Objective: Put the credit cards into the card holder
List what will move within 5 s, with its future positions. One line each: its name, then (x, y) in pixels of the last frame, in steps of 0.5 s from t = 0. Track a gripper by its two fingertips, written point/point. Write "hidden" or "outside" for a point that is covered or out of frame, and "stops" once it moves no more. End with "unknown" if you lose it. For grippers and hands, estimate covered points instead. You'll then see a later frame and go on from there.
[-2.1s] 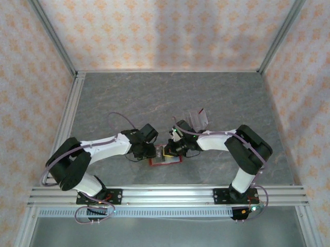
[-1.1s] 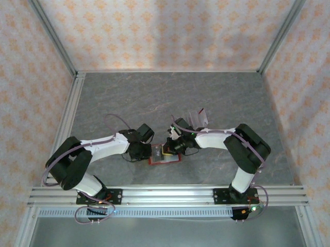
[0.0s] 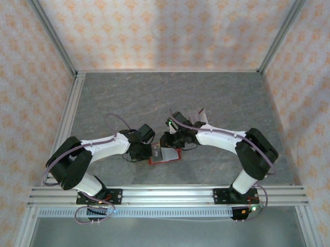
robot's left gripper: (147, 158)/(147, 158) (149, 153)/(150, 153) (149, 153)/(151, 152) (153, 154)/(154, 154) stops
robot's right gripper: (161, 145)/(165, 146) (167, 143)/(172, 142) (169, 145)/(175, 144) (170, 147)/(176, 145) (175, 146)/(175, 146) (175, 146)/(175, 146) (171, 144)/(177, 143) (173, 145)/(178, 143) (173, 146)/(174, 145) (174, 144)/(174, 144) (167, 144)/(168, 144)

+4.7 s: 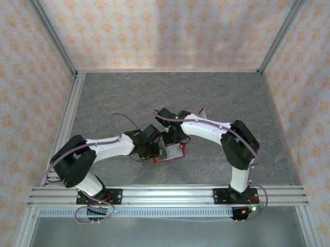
robot's left gripper: (155, 155)/(157, 154) (155, 155)/(157, 155) (152, 153)/(153, 153) (138, 151)/(143, 149) (146, 150)/(153, 149) (155, 148)/(162, 147) (157, 147)/(164, 146) (156, 148)/(163, 147) (154, 148)/(161, 147) stops
robot's right gripper: (171, 142)/(171, 142) (165, 147)/(167, 147) (158, 146)/(163, 146) (155, 135)/(162, 136) (190, 112)/(192, 113) (195, 115)/(200, 115) (194, 121)/(200, 121) (191, 125)/(195, 124) (192, 127)/(195, 126) (193, 129)/(195, 128) (194, 129)/(195, 129)

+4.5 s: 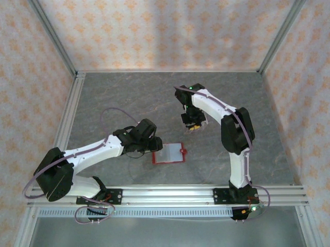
pale pink credit card: (203, 118) (203, 118) (203, 118) hidden hidden hidden (203, 118) (198, 118) stops
robot's right gripper: (193, 129)/(195, 128) (194, 129)/(195, 129) (195, 127)/(196, 127) (198, 126)/(198, 126) (202, 128)/(202, 128) (203, 128)/(203, 128) (201, 123)/(201, 123) (189, 113)/(196, 112) (190, 116)/(193, 116) (192, 115)/(192, 115) (197, 110)/(197, 110)

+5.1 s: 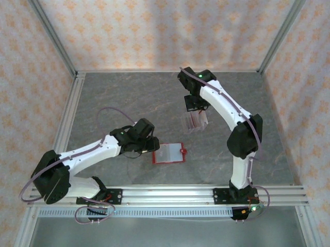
pale pink credit card: (195, 118) hidden hidden hidden (172, 151) stops
robot's left gripper: (150, 147)/(157, 146) (147, 145)/(155, 144) (147, 148)/(154, 147) (150, 146)/(157, 145) (151, 146)/(158, 144) (159, 149)/(163, 149) (167, 152)/(168, 152) (168, 151)/(169, 151) (167, 153)/(168, 153) (166, 155)/(167, 155) (166, 156)/(167, 156)
robot's right gripper: (197, 109)/(197, 109) (182, 131)/(182, 131) (171, 143)/(171, 143) (175, 149)/(175, 149) (178, 155)/(182, 155) (177, 146)/(183, 147) (183, 144)/(186, 144) (178, 142)/(182, 142) (176, 144)/(179, 144) (176, 145)/(179, 145) (176, 147)/(179, 148)

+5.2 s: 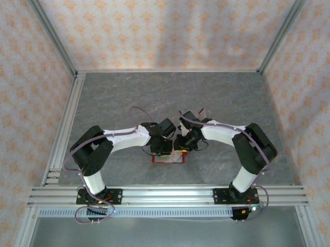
robot's left gripper: (167, 154)/(168, 154) (169, 153)/(169, 153) (168, 154)/(168, 154) (168, 154)/(168, 154) (168, 154)/(168, 154) (168, 154)/(168, 154) (166, 154)/(167, 154) (156, 147)/(160, 146) (156, 151)/(159, 151) (158, 156)/(161, 155) (157, 157)/(160, 157)

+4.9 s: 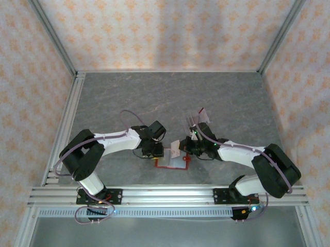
red card holder: (172, 159) (171, 159) (169, 158) (164, 157) stops
black credit card: (164, 158) (163, 159) (161, 158) (157, 158) stops
pale pink credit card: (175, 149) (174, 148) (170, 147) (165, 143) (167, 144) (165, 149) (165, 150) (166, 152) (167, 154) stops
robot's left gripper: (158, 157)/(161, 156) (157, 157)/(160, 157) (155, 159)/(157, 158) (150, 157)/(153, 156) (144, 157)/(148, 157) stops
robot's right gripper: (179, 147)/(179, 147) (178, 148)/(178, 148) (174, 145)/(174, 145) (167, 138)/(167, 138) (170, 142)/(170, 142) (169, 148)/(169, 148) (168, 148)/(168, 148) (170, 149)/(171, 149) (171, 152)/(171, 152) stops

